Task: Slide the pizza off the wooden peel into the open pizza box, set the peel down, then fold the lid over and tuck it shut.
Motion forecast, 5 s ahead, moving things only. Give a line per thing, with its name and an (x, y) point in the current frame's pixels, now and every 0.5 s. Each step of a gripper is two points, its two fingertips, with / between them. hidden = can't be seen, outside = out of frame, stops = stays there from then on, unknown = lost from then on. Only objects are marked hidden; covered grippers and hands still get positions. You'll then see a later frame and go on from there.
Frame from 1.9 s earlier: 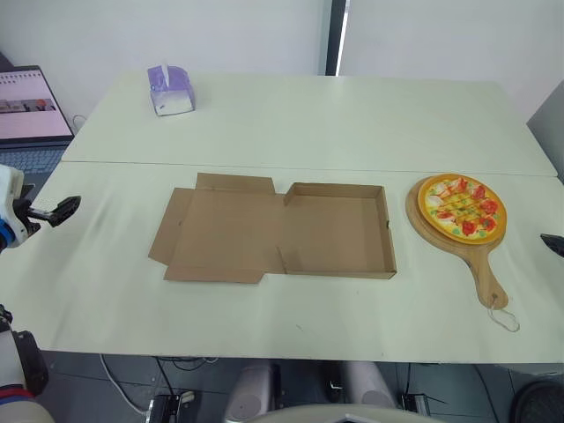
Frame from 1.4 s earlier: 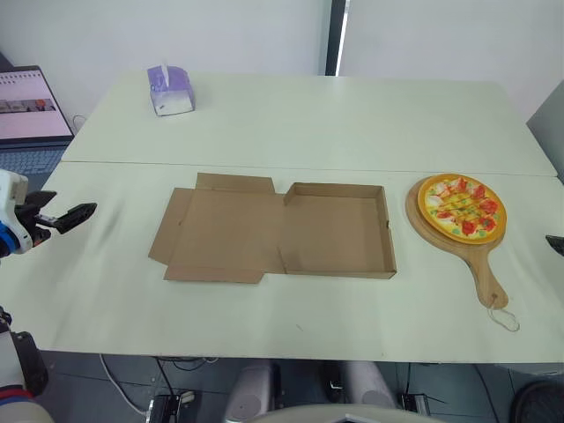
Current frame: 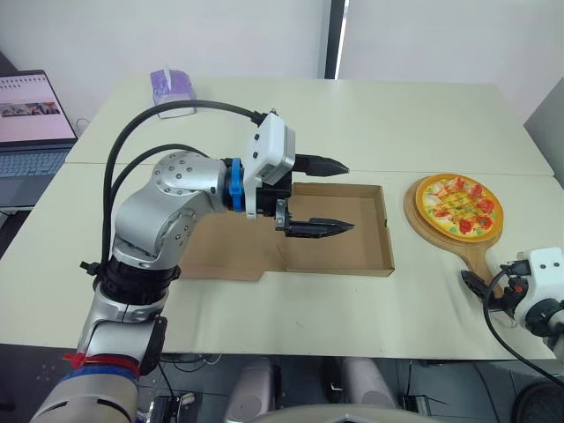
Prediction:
toy pizza: (459, 208) (457, 206) (454, 204) (435, 140) (383, 125) (349, 133) (343, 161) (343, 196) (343, 225) (338, 232) (342, 233)
wooden pizza peel: (457, 226) (453, 224) (450, 221) (432, 162) (385, 145) (356, 151) (354, 154) (359, 151) (366, 137) (405, 122) (470, 193)
left gripper: (354, 226)/(350, 170) (353, 226)/(348, 170) (352, 226)/(346, 170) (329, 189)/(318, 136) (296, 170)/(283, 120) (275, 169)/(260, 118) (270, 173)/(255, 122) (269, 175)/(255, 125) (269, 177)/(255, 127) (281, 176)/(269, 124) (331, 172)/(325, 113)
right gripper: (461, 271)/(501, 268) (460, 264)/(490, 262) (460, 257)/(480, 256) (453, 202)/(473, 193) (417, 183)/(433, 169) (394, 185)/(407, 167) (392, 188)/(405, 170) (396, 188)/(408, 171) (403, 177)/(416, 160) (435, 167)/(451, 151) (487, 235)/(507, 229)

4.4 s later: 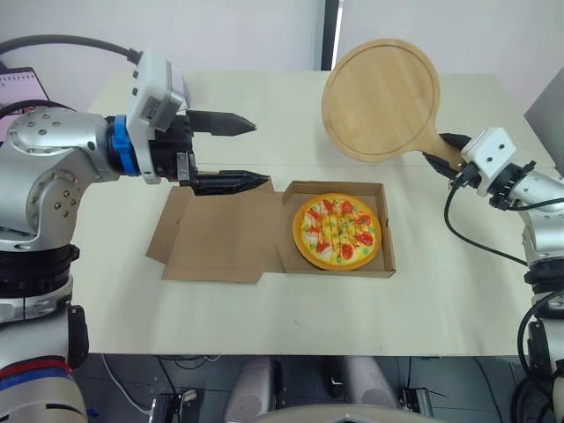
wooden pizza peel: (389, 107) (468, 183) (477, 234) (491, 233) (474, 229) (487, 235) (491, 236) (489, 234) stops
left gripper: (271, 178)/(257, 128) (325, 167)/(318, 109) (355, 189)/(352, 130) (345, 194)/(344, 137) (320, 182)/(305, 130) (222, 239)/(214, 230) (184, 260)/(180, 272) (188, 257)/(183, 274) (191, 254)/(186, 277) (184, 265)/(184, 278) (185, 259)/(186, 273)
right gripper: (422, 152)/(437, 134) (487, 226)/(507, 219) (486, 274)/(509, 272) (502, 273)/(523, 271) (462, 186)/(501, 157) (336, 195)/(353, 152) (282, 201)/(289, 153) (275, 206)/(281, 156) (268, 211)/(273, 159) stops

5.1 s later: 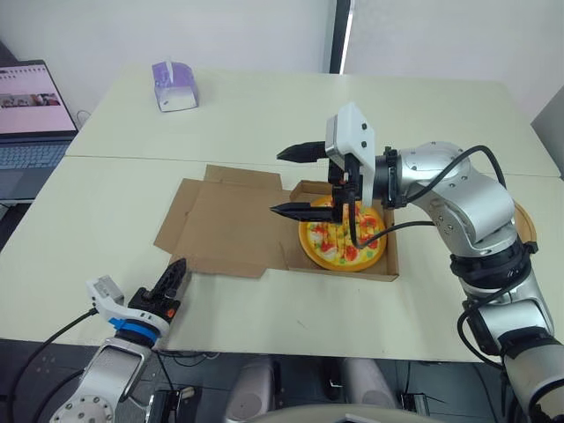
toy pizza: (343, 234) (343, 234) (343, 234) (342, 228) (340, 216) (342, 211) (336, 211) (315, 220) (310, 221) stops
cardboard pizza box: (277, 224) (277, 224) (275, 220) (279, 196) (300, 161) (311, 156) (316, 161) stops
left gripper: (185, 258)/(187, 272) (186, 251)/(186, 270) (187, 253)/(189, 265) (193, 201)/(193, 208) (221, 142)/(222, 149) (242, 127)/(241, 133) (253, 127)/(252, 133) (260, 112)/(259, 118) (264, 107)/(262, 113) stops
right gripper: (270, 208)/(276, 157) (271, 211)/(278, 159) (271, 210)/(278, 158) (289, 204)/(299, 156) (313, 191)/(328, 149) (403, 175)/(407, 169) (401, 207)/(400, 203) (374, 241)/(374, 237) (375, 224)/(376, 221) (378, 190)/(381, 187) (379, 155)/(382, 152)

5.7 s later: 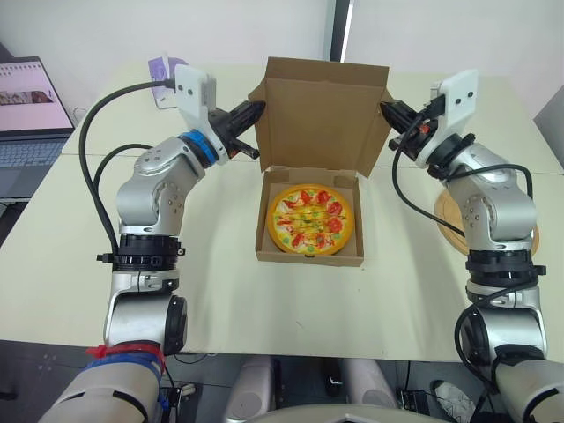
toy pizza: (310, 221) (306, 221) (303, 222) (300, 222) (299, 222) (298, 222) (290, 221) (280, 220) (273, 220) stops
wooden pizza peel: (489, 233) (489, 233) (486, 232) (484, 231) (483, 230) (480, 230) (477, 230) (475, 229) (475, 229) (479, 230) (480, 231)
cardboard pizza box: (316, 161) (311, 162) (305, 168) (300, 182) (300, 192) (300, 204) (290, 209) (277, 213) (270, 216) stops
left gripper: (264, 101)/(264, 108) (257, 104)/(257, 111) (248, 113)/(249, 120) (243, 129)/(245, 135) (244, 140)/(246, 147) (245, 156)/(247, 163) (230, 185)/(225, 182) (211, 216)/(196, 203) (212, 137)/(208, 134) (235, 170)/(232, 167) (243, 180)/(239, 177)
right gripper: (380, 105)/(383, 101) (370, 106)/(374, 102) (359, 113)/(363, 109) (351, 130)/(355, 125) (351, 143)/(354, 138) (351, 158)/(354, 153) (340, 170)/(344, 165) (327, 182)/(332, 176) (322, 187)/(326, 182) (311, 232)/(321, 218) (341, 180)/(345, 174)

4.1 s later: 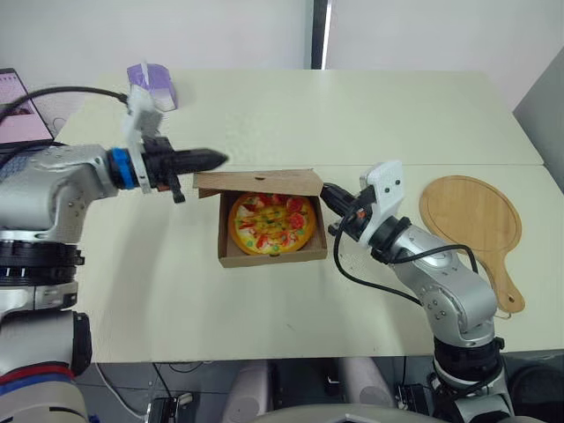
left gripper: (228, 158)/(224, 155) (237, 173)/(234, 170) (244, 182)/(241, 179) (246, 192)/(243, 189) (248, 197)/(245, 193) (248, 197)/(245, 194) (250, 199)/(247, 195) (252, 200)/(248, 196) (252, 200)/(249, 197) (254, 202)/(251, 198) (255, 205)/(252, 201)
right gripper: (320, 189)/(324, 183) (308, 243)/(320, 226) (349, 164)/(352, 160) (328, 198)/(330, 194) (326, 214)/(328, 211) (309, 234)/(308, 191) (307, 241)/(306, 197) (305, 248)/(304, 202) (300, 244)/(304, 199) (296, 238)/(306, 196) (299, 242)/(309, 199)

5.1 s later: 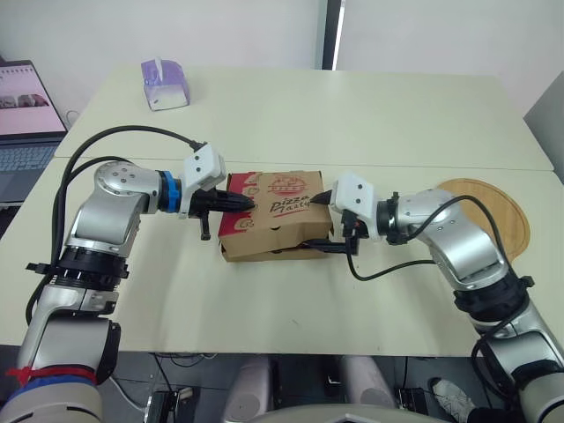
left gripper: (256, 205)/(252, 202) (256, 208)/(252, 204) (256, 208)/(252, 204) (256, 206)/(253, 202) (256, 207)/(253, 203) (257, 213)/(253, 210) (257, 217)/(254, 214) (256, 215)/(253, 211) (256, 215)/(253, 211) (255, 218)/(251, 214) (253, 221)/(249, 218)
right gripper: (300, 243)/(309, 200) (297, 245)/(301, 198) (293, 249)/(295, 203) (292, 251)/(294, 205) (289, 245)/(293, 200) (289, 248)/(294, 204) (299, 244)/(306, 207) (347, 233)/(348, 226) (330, 240)/(331, 235) (316, 241)/(318, 237) (307, 239)/(309, 235)

